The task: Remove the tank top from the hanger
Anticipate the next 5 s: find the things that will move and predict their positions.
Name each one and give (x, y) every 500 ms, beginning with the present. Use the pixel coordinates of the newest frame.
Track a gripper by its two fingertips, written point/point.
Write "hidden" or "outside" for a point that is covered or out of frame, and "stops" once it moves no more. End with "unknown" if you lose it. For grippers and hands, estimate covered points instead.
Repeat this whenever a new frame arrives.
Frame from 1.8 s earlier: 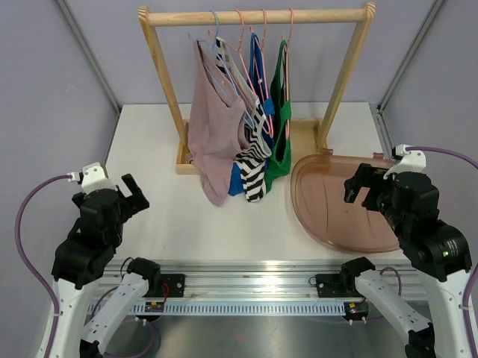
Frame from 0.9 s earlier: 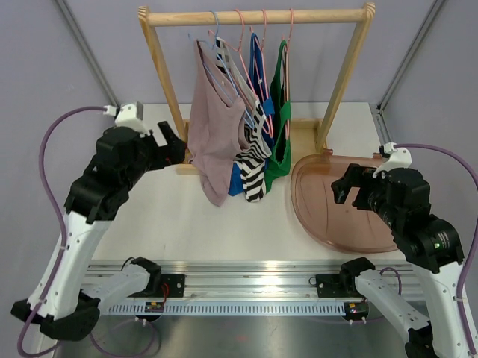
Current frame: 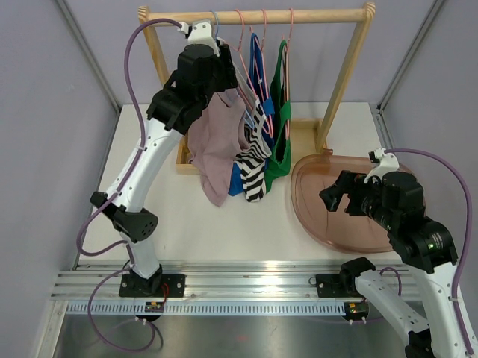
mauve tank top: (217, 128) (211, 130) (201, 133) (192, 162) (202, 204) (209, 212) (210, 211) (217, 209) (216, 207) (218, 201) (213, 210)
light blue wire hanger: (222, 72) (205, 72) (185, 77) (176, 125) (195, 199) (205, 219) (206, 218) (208, 218) (208, 197) (201, 140) (181, 103)
robot's left gripper: (213, 72)/(232, 69) (203, 73)/(204, 73) (184, 62)/(184, 62) (174, 124)/(174, 124) (205, 215)/(206, 215) (213, 222)/(214, 222) (212, 220)/(212, 220) (208, 220)/(208, 220) (201, 211)/(201, 211) (201, 143)/(201, 143) (174, 121)/(174, 121)
robot's right gripper: (321, 192)/(348, 193) (318, 192)/(344, 193) (318, 192)/(343, 193) (298, 195)/(317, 192) (263, 200)/(275, 200) (235, 214)/(256, 213) (250, 206)/(254, 206) (267, 200)/(267, 200) (268, 198)/(268, 198) (264, 202)/(264, 202) (244, 207)/(244, 207)

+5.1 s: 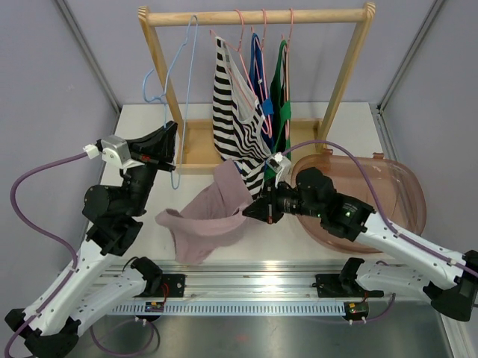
mauve tank top: (210, 216) (222, 220) (223, 221) (223, 221) (223, 221) (223, 221) (230, 226) (285, 200) (331, 212) (351, 219) (351, 219)
light blue wire hanger: (173, 101) (163, 125) (175, 95) (184, 76) (193, 69) (196, 70) stops
robot's left gripper: (174, 122)/(175, 122) (165, 135)/(165, 135) (176, 108)/(176, 108) (181, 64)/(181, 64) (165, 88)/(194, 82) (112, 139)/(144, 132) (123, 178)/(154, 173) (126, 185)/(157, 179) (127, 160)/(158, 155) (148, 101)/(179, 99) (216, 72)/(249, 72)
robot's right gripper: (245, 211)/(245, 211) (241, 221)/(244, 220) (238, 203)/(262, 195) (250, 213)/(273, 206) (231, 224)/(255, 214) (221, 228)/(236, 220) (232, 219)/(232, 219) (286, 179)/(286, 179) (358, 174)/(360, 174) (338, 166)/(371, 172) (325, 175)/(355, 178)

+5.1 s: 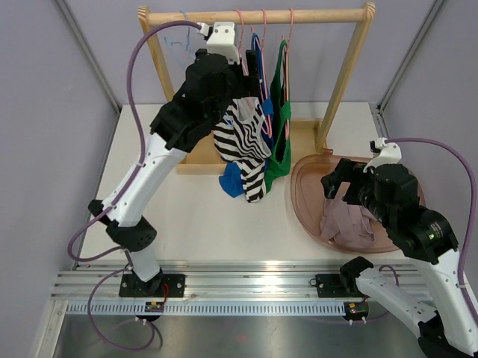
black and white striped tank top: (241, 125) (241, 125) (239, 128) (231, 131) (219, 172) (218, 192) (220, 198) (223, 195) (229, 193) (226, 199) (233, 221)
pink wire hanger: (241, 71) (241, 71) (233, 71) (210, 76) (201, 133) (207, 197) (208, 215) (209, 214) (213, 215) (208, 181) (225, 122)
robot's left gripper: (226, 70)/(256, 71) (233, 74)/(251, 75) (231, 74)/(231, 74) (209, 56)/(210, 56) (201, 133)/(202, 133) (207, 209)/(207, 209) (213, 219)/(213, 219) (212, 217)/(212, 217) (212, 221)/(212, 221) (198, 200)/(198, 200) (216, 145)/(216, 146)
robot's right gripper: (323, 178)/(352, 181) (320, 182)/(348, 183) (318, 182)/(346, 183) (315, 182)/(342, 182) (297, 186)/(320, 182) (256, 200)/(270, 197) (234, 202)/(251, 197) (252, 196)/(260, 194) (278, 183)/(278, 183) (267, 195)/(267, 195) (272, 209)/(272, 209)

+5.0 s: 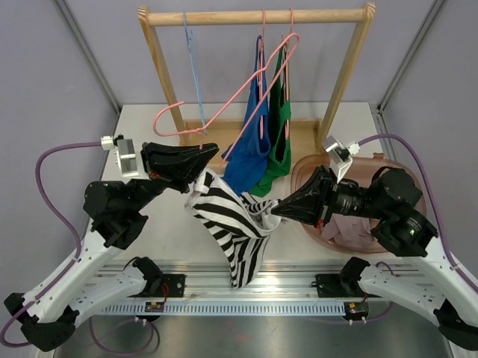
black and white striped tank top: (234, 223) (228, 238) (230, 245) (236, 248) (236, 248) (236, 248) (236, 248) (236, 248) (236, 248) (248, 237) (301, 204)
pink wire hanger: (226, 118) (195, 104) (175, 105) (176, 113) (193, 96) (223, 73) (219, 75) (214, 71) (217, 66) (213, 72) (216, 72)
robot's left gripper: (216, 145)/(216, 145) (201, 133)/(201, 134) (174, 122)/(174, 122) (178, 136)/(178, 136) (197, 95)/(198, 95) (226, 71)/(226, 71) (221, 76)/(221, 76) (191, 82)/(218, 75) (158, 119)/(188, 115) (136, 163)/(166, 161) (119, 179)/(150, 176)
robot's right gripper: (271, 207)/(271, 207) (271, 200)/(271, 200) (284, 219)/(284, 219) (254, 219)/(273, 212) (255, 215)/(274, 209) (260, 216)/(280, 210) (259, 221)/(278, 216) (246, 233)/(268, 226) (237, 248)/(257, 238) (253, 229)/(253, 229) (316, 198)/(316, 198)

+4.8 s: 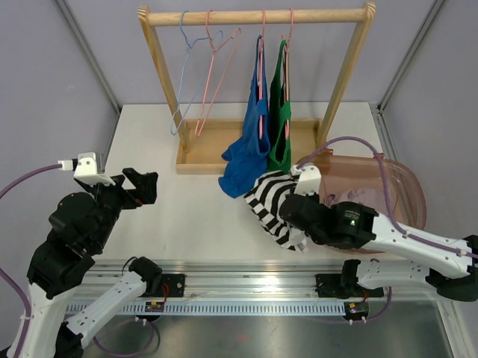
black and white striped tank top: (280, 208) (341, 195) (364, 184) (359, 192) stops
blue tank top: (249, 134) (249, 134) (249, 134) (249, 134) (249, 134) (249, 134) (251, 134) (248, 131) (233, 137) (222, 189) (225, 204)
pink wire hanger: (261, 74) (261, 74) (261, 74) (261, 74) (261, 74) (261, 74) (261, 73) (253, 68) (221, 86) (201, 178) (210, 220)
robot's left gripper: (124, 176)/(155, 172) (117, 180)/(149, 176) (123, 176)/(154, 174) (142, 147)/(170, 148) (196, 99)/(227, 102) (234, 71)/(264, 74) (259, 79)/(263, 79) (255, 72)/(255, 72) (225, 81)/(225, 81) (200, 181)/(200, 181) (214, 228)/(214, 228)
robot's right gripper: (291, 206)/(291, 206) (361, 185)/(361, 185) (376, 168)/(376, 168) (356, 168)/(385, 180) (331, 172)/(357, 181) (319, 183)/(343, 188) (314, 188)/(336, 192) (313, 189)/(335, 192) (309, 187)/(330, 189) (272, 204)/(282, 206) (244, 207)/(259, 206)

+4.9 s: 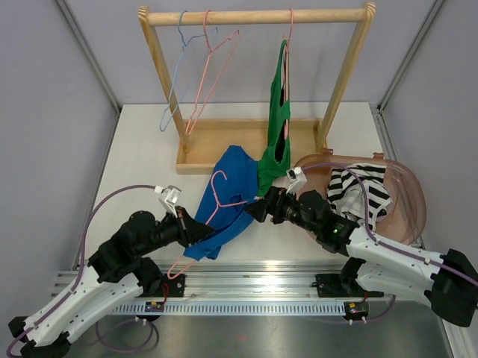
light blue wire hanger: (187, 70) (190, 71) (193, 72) (193, 72) (196, 71) (199, 70) (197, 70) (196, 70) stops
blue tank top: (225, 204) (225, 203) (231, 201) (230, 201) (243, 212) (255, 225) (257, 229) stops
pink wire hanger: (210, 220) (211, 219) (216, 216) (223, 175) (208, 116) (182, 88) (194, 95) (204, 90) (212, 85) (216, 68) (226, 68)
robot's left gripper: (213, 228)/(214, 228) (215, 227)/(215, 227) (211, 228)/(211, 228) (210, 204)/(210, 205) (212, 139)/(212, 140) (178, 129)/(178, 129) (198, 124)/(198, 124) (215, 111)/(216, 110) (219, 93)/(220, 93) (221, 68)/(222, 68) (232, 73)/(232, 73)
robot's right gripper: (245, 207)/(260, 206) (250, 205)/(252, 204) (283, 190)/(283, 190) (272, 193)/(272, 193) (259, 204)/(259, 204) (250, 200)/(250, 200) (248, 209)/(269, 204) (261, 203)/(283, 200) (263, 205)/(286, 202) stops

